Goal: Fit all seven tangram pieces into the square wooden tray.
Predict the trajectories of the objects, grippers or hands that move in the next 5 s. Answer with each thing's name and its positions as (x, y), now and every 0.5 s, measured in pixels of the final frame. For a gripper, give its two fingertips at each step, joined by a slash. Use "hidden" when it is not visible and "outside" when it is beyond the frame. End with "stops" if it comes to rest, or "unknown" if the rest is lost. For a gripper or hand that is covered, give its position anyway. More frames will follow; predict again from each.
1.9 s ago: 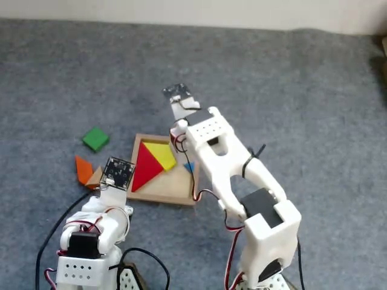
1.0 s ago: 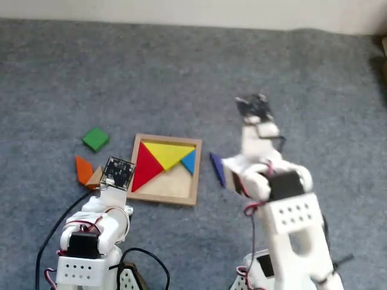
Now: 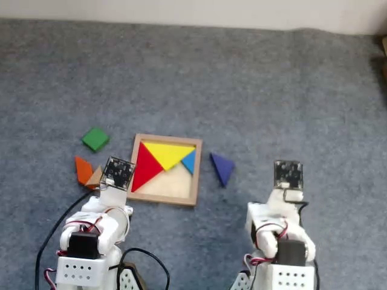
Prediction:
green square: (96, 139) (96, 139) (96, 139) (96, 139) (96, 139) (96, 139) (96, 142) (118, 152) (155, 165) (177, 173) (178, 172)
left gripper: (111, 213)/(105, 211) (102, 209)/(91, 206) (89, 194)/(68, 187) (90, 171)/(64, 158) (98, 155)/(71, 135) (105, 148)/(82, 128) (105, 151)/(87, 134) (127, 160)/(111, 144) (163, 173)/(147, 157) (186, 180)/(170, 165) (188, 180)/(170, 164)

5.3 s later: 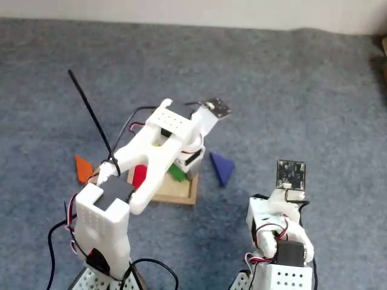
left gripper: (190, 179)/(170, 162) (187, 183)/(167, 163) (184, 175)/(171, 163) (182, 167)/(176, 162) (178, 163)/(172, 158) (189, 178)/(183, 173) (189, 180)/(183, 175) (186, 171)/(180, 166) (178, 159)/(172, 155) (116, 161)/(92, 158) (101, 175)/(71, 170)

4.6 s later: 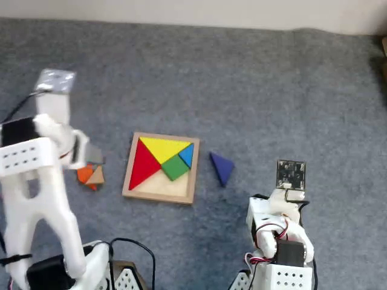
orange parallelogram: (86, 173) (86, 173) (86, 173) (96, 172) (107, 170) (123, 177) (132, 180) (139, 184) (143, 188) (145, 188) (147, 188)
small tan triangle: (96, 178) (96, 178) (96, 178) (106, 175) (117, 173) (133, 179) (142, 184) (146, 193) (147, 204) (148, 209) (148, 209)
left gripper: (104, 161)/(76, 159) (100, 179)/(70, 173) (100, 176)/(73, 170) (112, 175)/(88, 167) (123, 173)/(102, 163) (141, 182)/(120, 169) (150, 187)/(129, 173) (154, 193)/(136, 177) (155, 199)/(141, 181) (152, 198)/(142, 182) (135, 193)/(129, 185)

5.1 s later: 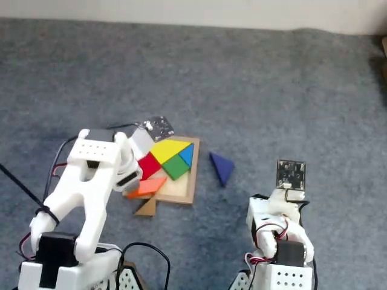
orange parallelogram: (147, 188) (157, 188) (157, 188) (155, 183) (151, 179) (147, 178) (147, 180) (149, 188) (150, 187) stops
small tan triangle: (148, 209) (149, 209) (149, 209) (149, 203) (147, 195) (144, 189) (147, 192) (151, 201) (152, 204) (152, 204) hidden
left gripper: (131, 192)/(126, 185) (135, 186)/(130, 181) (142, 188)/(136, 182) (148, 191)/(141, 185) (146, 190)/(140, 184) (140, 179)/(134, 173) (143, 171)/(137, 165) (147, 179)/(141, 174) (145, 181)/(139, 176) (147, 185)/(141, 180) (151, 206)/(144, 191)

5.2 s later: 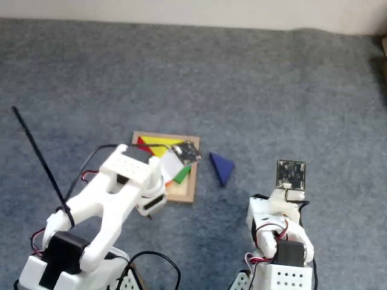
left gripper: (152, 217)/(145, 196) (153, 211)/(146, 195) (155, 205)/(147, 193) (156, 193)/(147, 185) (157, 181)/(147, 177) (160, 169)/(149, 170) (163, 160)/(152, 169) (167, 154)/(149, 170) (167, 150)/(147, 166) (167, 150)/(147, 160) (175, 161)/(161, 162)

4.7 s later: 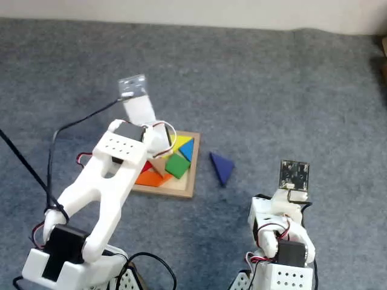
left gripper: (167, 151)/(147, 157) (180, 167)/(171, 166) (184, 166)/(178, 161) (180, 159)/(174, 155) (160, 160)/(154, 155) (159, 173)/(153, 168) (163, 175)/(157, 171) (166, 178)/(160, 173) (165, 178)/(159, 174) (145, 175)/(139, 171) (132, 176)/(126, 172)

